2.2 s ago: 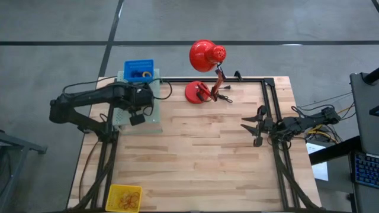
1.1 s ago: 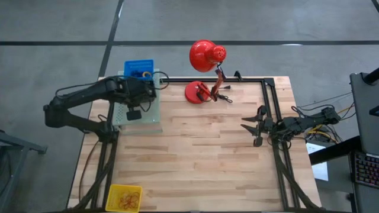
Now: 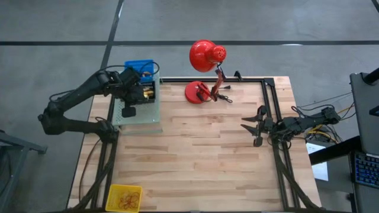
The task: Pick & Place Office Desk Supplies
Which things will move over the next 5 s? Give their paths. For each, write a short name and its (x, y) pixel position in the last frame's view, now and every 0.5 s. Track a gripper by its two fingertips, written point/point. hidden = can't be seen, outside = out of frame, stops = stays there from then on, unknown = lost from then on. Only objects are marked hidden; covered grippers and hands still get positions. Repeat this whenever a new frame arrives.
robot's left gripper: (137, 102)/(137, 103) (136, 99)/(136, 100) (136, 96)/(136, 103) (135, 94)/(136, 103) (138, 99)/(139, 107) (142, 120)/(144, 128) (142, 128)/(144, 137) (141, 128)/(143, 137) (142, 146)/(142, 155) (134, 172)/(133, 182) (135, 185)/(134, 196)

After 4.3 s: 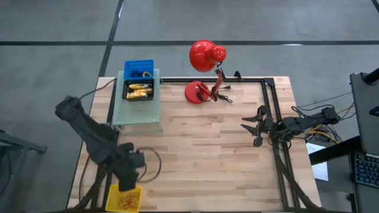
yellow basket of rubber bands: (124, 198) (124, 198) (124, 198) (125, 198) (126, 198) (129, 195) (131, 193) (131, 193) (133, 192) (134, 192) (135, 191)
robot's left gripper: (136, 164)/(136, 174) (133, 185)/(132, 195) (136, 180)/(135, 190) (137, 180)/(136, 190) (138, 181)/(138, 186) (146, 176)/(146, 181) (140, 178)/(141, 183) (141, 178)/(142, 183) (141, 178)/(141, 183) (141, 179)/(141, 181) (145, 177)/(145, 177)

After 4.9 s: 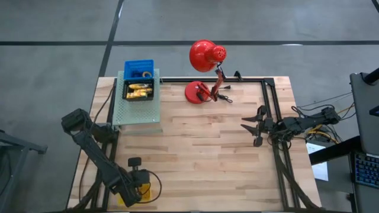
yellow basket of rubber bands: (134, 192) (138, 186) (142, 181) (146, 176) (147, 170) (141, 159) (143, 144) (151, 140) (152, 138) (147, 132) (144, 126)
robot's left gripper: (144, 178)/(144, 179) (148, 170)/(148, 171) (151, 168)/(151, 169) (155, 163)/(155, 164) (157, 159)/(157, 159) (148, 150)/(148, 151) (147, 130)/(147, 130) (151, 125)/(151, 126) (143, 136)/(143, 136) (136, 131)/(137, 131) (132, 127)/(132, 126)

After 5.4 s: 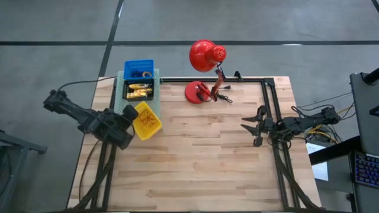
yellow basket of rubber bands: (144, 121) (145, 133) (141, 130) (136, 127) (135, 122) (134, 117) (134, 112) stops
robot's left gripper: (132, 122)/(133, 121) (138, 121)/(138, 121) (139, 120)/(140, 121) (140, 115)/(140, 115) (143, 111)/(144, 111) (143, 106)/(143, 106) (142, 101)/(142, 101) (143, 99)/(143, 100) (143, 98)/(143, 102) (142, 96)/(143, 101) (153, 107)/(154, 111)

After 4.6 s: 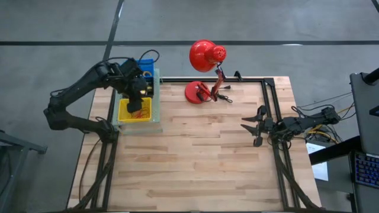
robot's left gripper: (142, 96)/(143, 101) (162, 111)/(161, 116) (164, 140)/(163, 147) (143, 144)/(141, 151) (126, 133)/(124, 140) (130, 153)/(127, 159) (137, 158)/(133, 163) stops

